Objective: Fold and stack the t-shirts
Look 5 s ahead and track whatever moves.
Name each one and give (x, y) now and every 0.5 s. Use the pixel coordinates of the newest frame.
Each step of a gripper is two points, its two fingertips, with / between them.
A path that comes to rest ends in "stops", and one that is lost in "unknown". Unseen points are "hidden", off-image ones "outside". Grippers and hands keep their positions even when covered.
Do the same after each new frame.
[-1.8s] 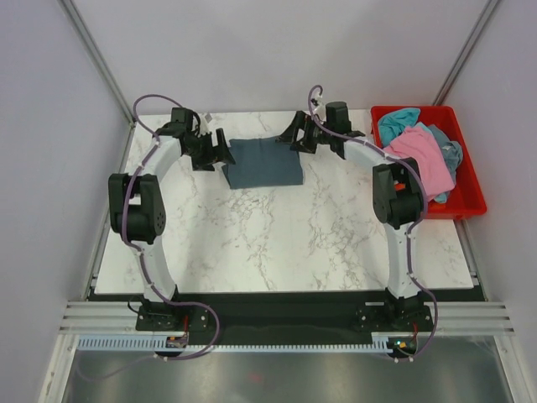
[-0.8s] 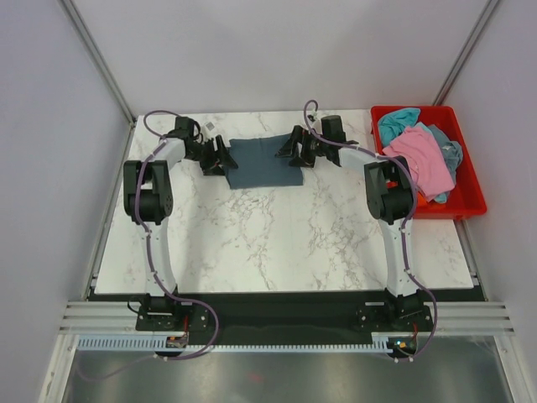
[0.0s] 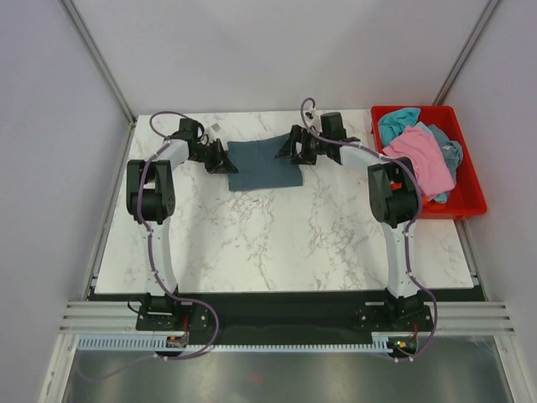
folded slate-blue t-shirt: (265, 164) (241, 177) (212, 188) (185, 196) (158, 199) (144, 196) (143, 196) (143, 196) (142, 197) (141, 197) (138, 197)
robot's left gripper: (237, 172)/(237, 172) (215, 179)/(215, 179) (179, 192)/(179, 192) (154, 203)/(154, 203) (124, 202)/(124, 202) (110, 193)/(110, 193) (110, 194)/(110, 194) (112, 196)/(112, 196) (115, 201)/(115, 201) (112, 201)/(112, 201) (106, 199)/(106, 199)
robot's right gripper: (277, 157)/(291, 162) (304, 127)/(323, 126) (317, 135)/(337, 137) (320, 133)/(340, 134) (321, 132)/(341, 134) stops

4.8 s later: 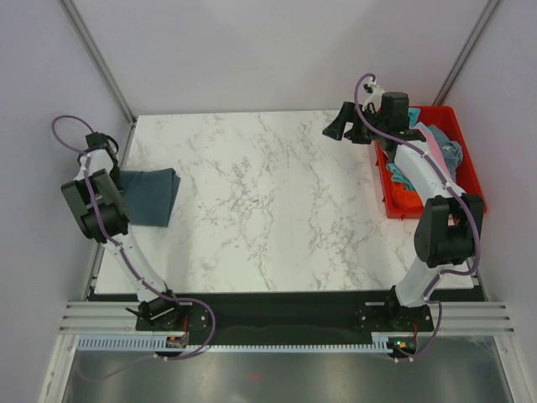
robot's left gripper: (108, 201)/(108, 201) (106, 197)/(106, 197) (97, 184)/(118, 183) (147, 152)/(176, 154) (188, 151)/(210, 149) (185, 142)/(211, 145) (177, 136)/(206, 144) (206, 132)/(226, 137) (184, 128)/(212, 133) (179, 129)/(206, 134) (207, 129)/(227, 132)
robot's right gripper: (324, 132)/(344, 135) (324, 132)/(344, 135) (324, 132)/(344, 134) (325, 131)/(345, 134) (339, 132)/(362, 133) (344, 132)/(368, 133) (344, 133)/(367, 135) stops

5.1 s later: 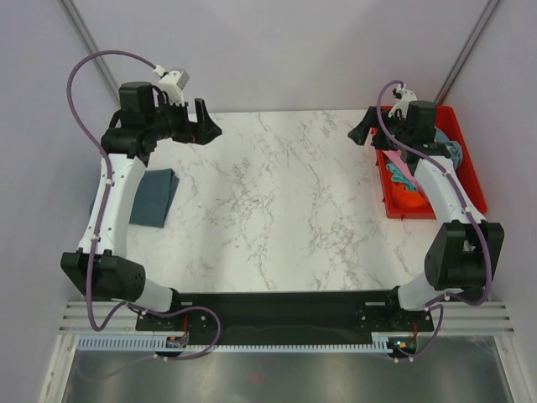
robot's left gripper: (197, 126)/(221, 131) (169, 123)/(200, 129) (169, 123)/(200, 130) (168, 124)/(199, 130) (181, 123)/(210, 131) (202, 132)/(209, 124) (170, 123)/(197, 122) (105, 136)/(137, 139) (112, 133)/(145, 135) (166, 56)/(204, 65) (151, 3)/(202, 16)
robot's right gripper: (349, 134)/(372, 138) (373, 133)/(403, 138) (347, 121)/(363, 129) (396, 113)/(429, 115) (334, 107)/(349, 109) (333, 112)/(342, 114) (338, 113)/(351, 116) (374, 111)/(405, 113) (398, 109)/(432, 111) (378, 64)/(412, 66) (402, 10)/(449, 7)

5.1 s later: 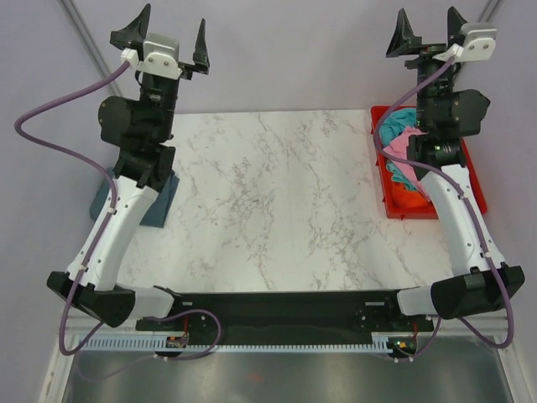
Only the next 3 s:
robot's left gripper: (150, 3)/(202, 17) (208, 112)/(239, 131) (223, 161)/(234, 156) (237, 161)/(235, 145) (221, 148)/(243, 150) (201, 152)/(201, 152) (185, 136)/(215, 138)
robot's right gripper: (403, 10)/(451, 5) (352, 108)/(384, 101) (319, 159)/(323, 176) (320, 136)/(317, 154) (327, 116)/(342, 119) (375, 136)/(375, 136) (359, 131)/(389, 129)

